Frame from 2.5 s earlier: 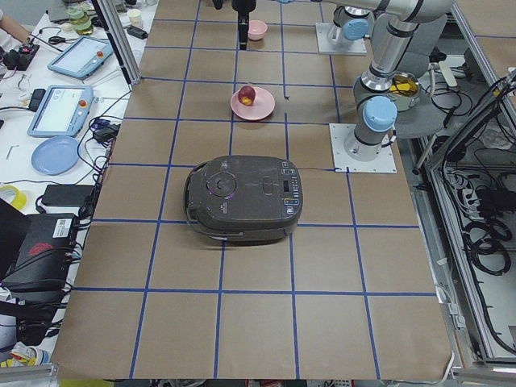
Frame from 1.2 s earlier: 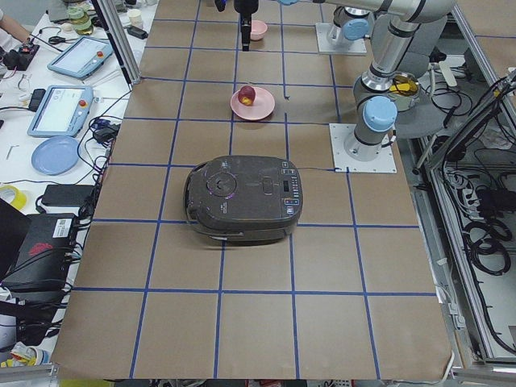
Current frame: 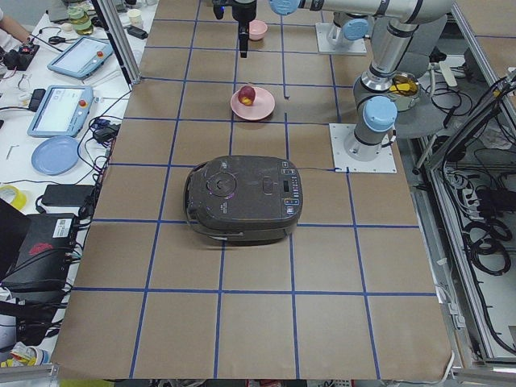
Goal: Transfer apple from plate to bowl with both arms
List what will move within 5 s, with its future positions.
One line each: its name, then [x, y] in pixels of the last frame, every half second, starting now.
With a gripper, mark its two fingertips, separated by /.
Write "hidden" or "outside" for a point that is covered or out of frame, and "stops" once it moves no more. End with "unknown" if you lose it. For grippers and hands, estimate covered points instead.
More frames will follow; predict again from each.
robot's left gripper: [244, 59]/[244, 43] [245, 61]/[245, 46] [244, 70]/[244, 55] [245, 87]/[245, 72] [244, 89]/[245, 75] [244, 90]/[246, 76] [247, 95]/[248, 81] [246, 99]/[248, 86] [245, 102]/[247, 89] stops

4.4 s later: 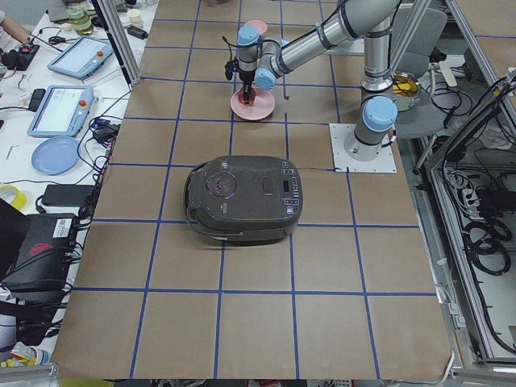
red apple: [247, 95] [246, 92] [245, 89] [244, 86] [242, 85] [241, 83] [240, 82] [241, 76] [245, 64] [249, 52] [252, 50]
small pink bowl: [256, 30] [256, 30] hidden hidden hidden hidden hidden [253, 58] stops
robot's left gripper: [247, 105]/[249, 93] [247, 102]/[249, 92] [244, 97]/[246, 86] [243, 96]/[245, 86] [242, 94]/[244, 84] [241, 93]/[243, 83] [240, 91]/[242, 81] [240, 87]/[242, 76] [245, 66]/[244, 54] [251, 55]/[249, 43] [255, 58]/[252, 47]
robot's right gripper: outside outside [253, 15]/[254, 7] [257, 29]/[257, 24] [256, 27]/[256, 27] [250, 32]/[250, 32] [253, 51]/[253, 50] [250, 52]/[251, 47] [237, 24]/[238, 15] outside outside

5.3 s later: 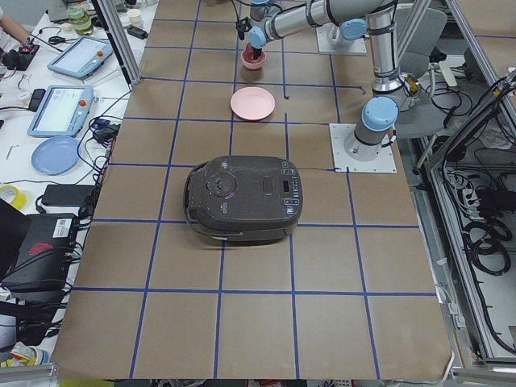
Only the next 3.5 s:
robot's left gripper: [256, 60]/[253, 49] [254, 61]/[251, 47] [245, 60]/[243, 46] [236, 59]/[237, 45] [232, 58]/[233, 42] [231, 52]/[231, 36] stops

